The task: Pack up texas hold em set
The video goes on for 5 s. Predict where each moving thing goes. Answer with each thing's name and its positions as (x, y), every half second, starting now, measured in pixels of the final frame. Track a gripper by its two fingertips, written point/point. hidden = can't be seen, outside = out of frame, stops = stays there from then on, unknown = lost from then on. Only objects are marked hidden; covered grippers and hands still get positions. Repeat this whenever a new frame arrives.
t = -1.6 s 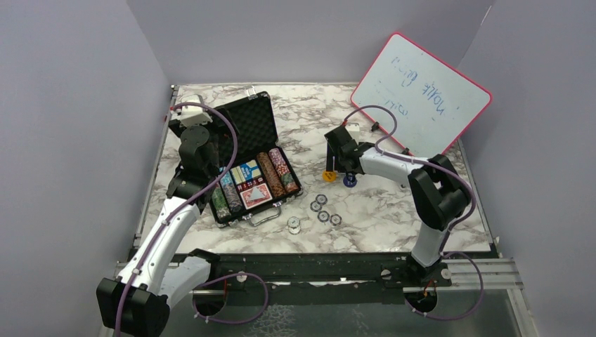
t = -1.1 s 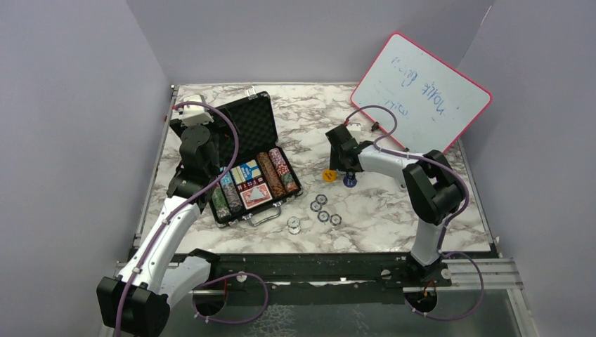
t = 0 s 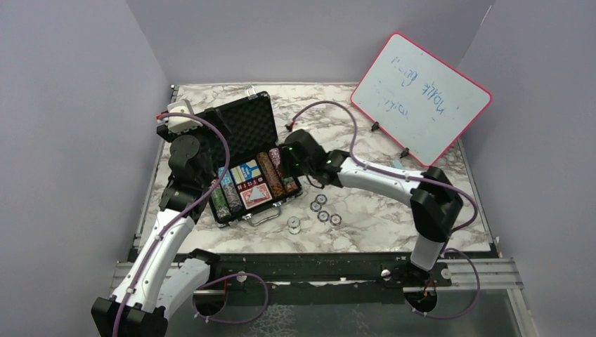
robot's left gripper: (186, 120)/(216, 110) (181, 122)/(211, 109) (181, 122)/(211, 109) (181, 122)/(211, 109) (196, 118)/(226, 110) (202, 118)/(232, 112) (202, 118)/(232, 111) (203, 118)/(233, 112) (202, 118)/(232, 112) (199, 120)/(229, 113) (184, 123)/(213, 110)
robot's right gripper: (280, 169)/(292, 165) (244, 173)/(256, 168) (238, 173)/(254, 165) (248, 173)/(267, 164) (328, 154)/(349, 154) (343, 175)/(362, 174) (342, 179)/(358, 178) (344, 181)/(356, 180) (344, 182)/(356, 181) (310, 177)/(323, 174) (253, 194)/(266, 189)

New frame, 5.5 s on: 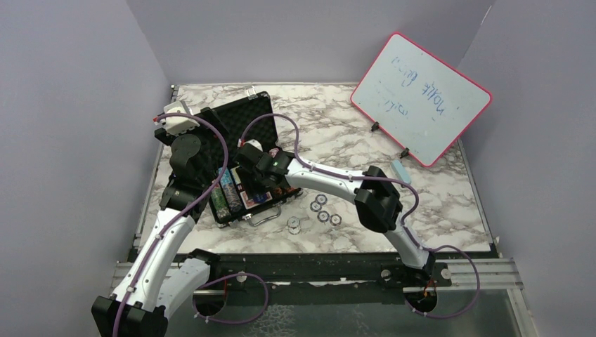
yellow round button: hidden (330, 175) (330, 175) (330, 176) hidden hidden hidden hidden (245, 172) stops
robot's left gripper: (182, 123)/(212, 110) (182, 124)/(211, 110) (184, 122)/(213, 110) (188, 121)/(217, 110) (188, 121)/(217, 110) (188, 121)/(217, 109) (182, 122)/(211, 109) (181, 123)/(211, 110) (184, 125)/(214, 113) (208, 169)/(233, 156) (204, 197)/(224, 179)
robot's right gripper: (250, 195)/(265, 188) (284, 167)/(301, 162) (324, 175)/(343, 172) (322, 178)/(339, 175) (323, 175)/(334, 173) (292, 164)/(304, 161) (249, 169)/(260, 164) (240, 172)/(252, 166) (240, 172)/(257, 163) (276, 188)/(294, 182) (284, 198)/(301, 192)

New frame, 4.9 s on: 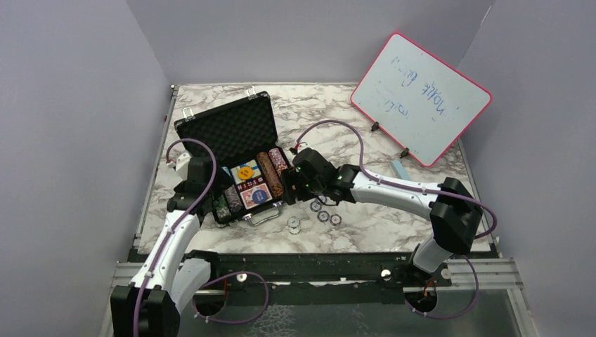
black poker case: (240, 158) (240, 158) (251, 153) (270, 142) stops
clear triangular button: (256, 195) (256, 195) (267, 189) (286, 179) (286, 179) hidden hidden hidden hidden hidden hidden
blue round button: (260, 196) (260, 196) (270, 190) (290, 180) (290, 180) hidden hidden hidden hidden hidden hidden
yellow round button: (245, 172) (245, 172) (256, 167) (276, 157) stops
robot's left gripper: (205, 196)/(226, 179) (211, 205)/(229, 187) (222, 190)/(239, 175) (240, 166)/(255, 155) (244, 173)/(259, 167) (225, 167)/(243, 160) (219, 174)/(238, 166) (219, 174)/(237, 166) (219, 174)/(238, 166) (218, 174)/(238, 166) (222, 174)/(243, 167)
robot's right gripper: (284, 198)/(301, 192) (284, 198)/(302, 192) (289, 200)/(307, 194) (303, 204)/(320, 198) (304, 210)/(316, 206) (276, 192)/(286, 186) (271, 193)/(277, 190) (269, 189)/(275, 185) (266, 186)/(271, 183) (263, 182)/(275, 176) (291, 216)/(308, 206)

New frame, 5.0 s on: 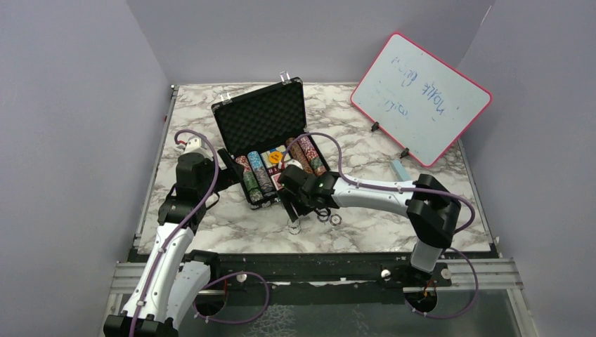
white poker chip: (293, 222) (293, 222) hidden hidden hidden hidden (285, 208) (284, 208) (283, 207) hidden hidden
robot's left gripper: (221, 174)/(243, 166) (224, 175)/(245, 167) (224, 175)/(245, 167) (224, 175)/(245, 167) (225, 175)/(245, 167) (231, 178)/(250, 171) (270, 200)/(281, 196) (285, 204)/(287, 203) (287, 204)/(287, 204) (278, 170)/(278, 170) (266, 191)/(266, 191)
robot's right gripper: (291, 214)/(307, 205) (289, 222)/(306, 213) (288, 223)/(302, 215) (284, 226)/(299, 216) (288, 225)/(296, 219) (294, 226)/(302, 220) (285, 213)/(292, 206) (283, 215)/(288, 206) (279, 221)/(293, 200) (290, 211)/(308, 194) (300, 214)/(319, 200)

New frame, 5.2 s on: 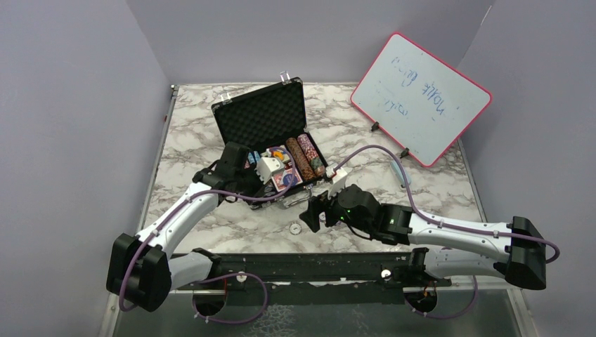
robot's left gripper: (264, 194)/(264, 194) (260, 194)/(260, 194) (259, 190)/(263, 197) (258, 163)/(269, 173) (242, 147)/(261, 149) (240, 155)/(262, 155) (240, 157)/(262, 157) stops
robot's right gripper: (301, 214)/(320, 201) (302, 215)/(321, 202) (302, 216)/(322, 203) (300, 223)/(319, 209) (291, 229)/(306, 217) (289, 234)/(301, 223) (291, 233)/(298, 226) (289, 236)/(300, 226) (292, 238)/(302, 227) (296, 241)/(306, 231) (297, 243)/(306, 233)

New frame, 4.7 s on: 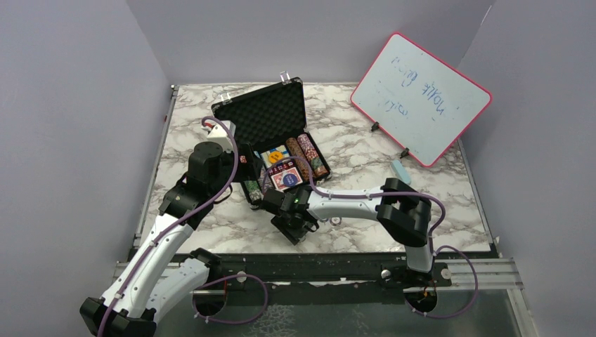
robot's left gripper: (240, 160)/(262, 160) (240, 162)/(262, 162) (243, 165)/(264, 165) (258, 179)/(275, 179) (286, 195)/(295, 196) (293, 203)/(295, 204) (292, 192)/(292, 192) (270, 188)/(270, 188) (263, 197)/(263, 197) (259, 197)/(259, 197) (258, 194)/(259, 195)
robot's right gripper: (296, 242)/(305, 232) (298, 242)/(305, 234) (301, 237)/(308, 230) (300, 214)/(309, 208) (295, 209)/(302, 201) (293, 210)/(300, 202) (288, 212)/(305, 196) (303, 215)/(321, 200) stops

